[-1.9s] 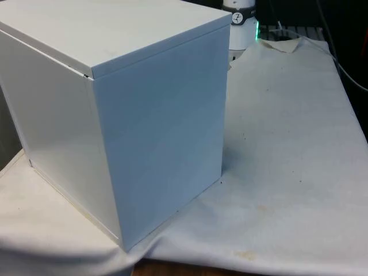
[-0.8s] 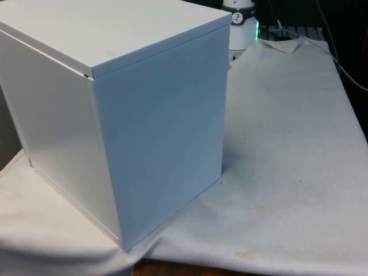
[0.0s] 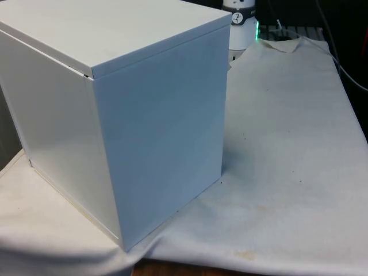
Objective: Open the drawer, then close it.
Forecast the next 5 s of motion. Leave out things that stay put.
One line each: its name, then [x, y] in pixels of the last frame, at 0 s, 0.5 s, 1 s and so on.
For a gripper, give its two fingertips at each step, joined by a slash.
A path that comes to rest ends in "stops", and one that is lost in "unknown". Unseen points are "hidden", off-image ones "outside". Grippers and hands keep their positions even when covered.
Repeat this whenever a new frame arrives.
black robot gripper: outside [236, 5]/[216, 0] [232, 8]/[212, 0] [228, 9]/[208, 0] [224, 11]/[205, 0] [222, 13]/[203, 0] [226, 15]/[206, 0] [223, 20]/[205, 0] [212, 27]/[198, 1] [199, 31]/[188, 4] [190, 30]/[182, 6]

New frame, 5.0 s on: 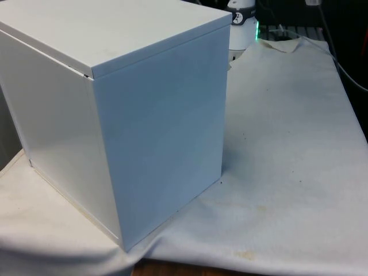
white drawer: hidden hidden hidden hidden hidden hidden hidden [165, 33] [183, 28] [194, 23] [197, 25]
black robot gripper: [190, 30]/[182, 6] [184, 30]/[178, 8] [182, 27]/[179, 12] [182, 24]/[180, 14] [183, 22]/[181, 16] [187, 20]/[186, 16] [200, 17]/[198, 14] [212, 14]/[211, 11] [226, 11]/[224, 7] [234, 7]/[233, 4] [234, 13]/[233, 10]

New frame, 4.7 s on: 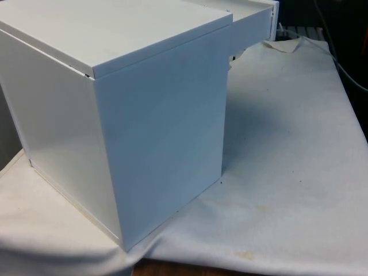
white drawer: [197, 22] [197, 27] [197, 32] [197, 32] [197, 32] [197, 32] [197, 32] [197, 32] [196, 32] [190, 31] [184, 30]
black robot gripper: [236, 6]/[235, 2] [233, 18]/[231, 15] [230, 30]/[228, 28] [235, 34]/[222, 23] [237, 41]/[216, 17] [233, 39]/[220, 22] [229, 33]/[226, 29] [226, 32]/[224, 29] [223, 29]/[221, 26] [224, 23]/[222, 19] [223, 17]/[221, 14]

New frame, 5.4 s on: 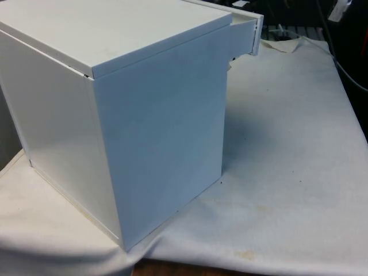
white drawer: [174, 33] [158, 36] [141, 41] [128, 45] hidden hidden hidden hidden hidden hidden hidden
black robot gripper: [217, 17]/[215, 13] [206, 16]/[205, 13] [194, 18]/[193, 14] [184, 20]/[183, 16] [182, 21]/[180, 17] [183, 25]/[179, 11] [193, 24]/[185, 0] [206, 17]/[195, 0] outside outside outside

